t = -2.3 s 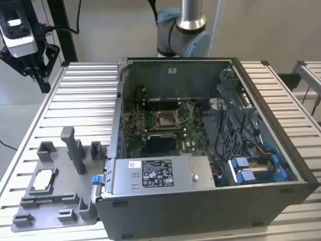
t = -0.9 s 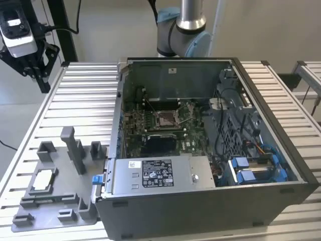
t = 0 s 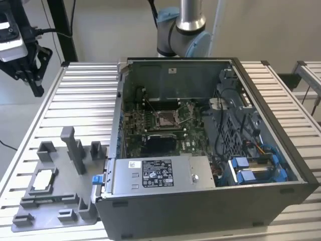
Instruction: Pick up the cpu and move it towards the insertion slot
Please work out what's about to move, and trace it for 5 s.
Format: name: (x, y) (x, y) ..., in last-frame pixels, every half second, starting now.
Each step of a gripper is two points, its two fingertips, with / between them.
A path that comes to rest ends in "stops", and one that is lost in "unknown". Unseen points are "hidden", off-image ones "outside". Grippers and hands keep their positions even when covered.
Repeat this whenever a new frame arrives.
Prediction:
robot gripper: (37, 95)/(41, 95) (33, 99)/(37, 99) (28, 104)/(32, 104) (24, 110)/(28, 109) (21, 113)/(25, 112) (19, 115)/(23, 114) (17, 117)/(21, 116) (16, 117)/(22, 116) (13, 117)/(25, 116) (8, 117)/(29, 116) (8, 117)/(29, 116)

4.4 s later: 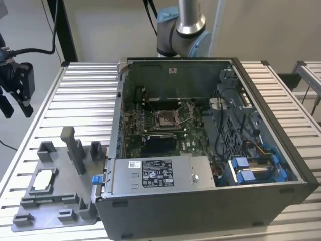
robot gripper: (9, 116)/(29, 116) (8, 117)/(29, 116) (8, 117)/(30, 116) (8, 118)/(30, 117) (8, 118)/(30, 117) (7, 118)/(31, 117) (6, 119)/(32, 118) (8, 121)/(33, 120) (10, 124)/(34, 122) (11, 125)/(35, 124) (12, 128)/(36, 126)

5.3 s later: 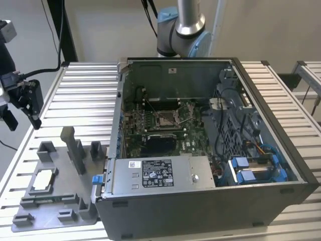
robot gripper: (13, 130)/(37, 128) (14, 131)/(38, 130) (15, 132)/(38, 131) (16, 134)/(39, 132) (16, 135)/(40, 133) (17, 136)/(40, 135) (18, 138)/(41, 136) (18, 139)/(41, 138) (19, 141)/(42, 139) (20, 143)/(43, 141) (22, 145)/(44, 143)

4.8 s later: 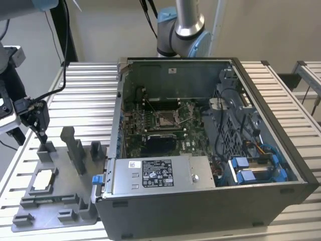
robot gripper: (21, 144)/(44, 143) (23, 146)/(45, 145) (24, 148)/(46, 147) (25, 151)/(47, 149) (26, 153)/(48, 151) (27, 155)/(49, 153) (28, 157)/(50, 155) (28, 159)/(50, 157) (28, 163)/(50, 161) (27, 167)/(49, 165) (27, 170)/(49, 168)

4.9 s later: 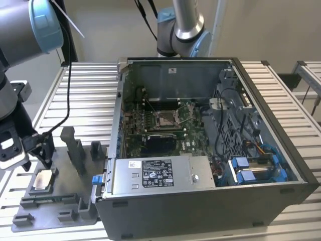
robot gripper: (27, 170)/(49, 168) (27, 172)/(49, 171) (28, 174)/(49, 173) (28, 176)/(49, 175) (29, 178)/(50, 176) (30, 180)/(51, 178) (31, 181)/(52, 180) stops

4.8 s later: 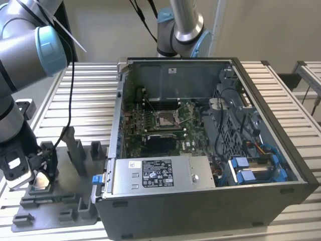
silver square CPU: (43, 179) (43, 179) (43, 179) (43, 179) (40, 176) (37, 172) (34, 169) (30, 165) (26, 159) (21, 152) (15, 145)
robot gripper: (32, 183)/(52, 182) (32, 183)/(52, 182) (32, 183)/(51, 182) (33, 183)/(51, 182) (30, 179)/(49, 178) (27, 176)/(46, 174) (24, 172)/(43, 171) (21, 168)/(40, 166) (17, 162)/(37, 160) (11, 155)/(32, 153) (6, 147)/(27, 146)

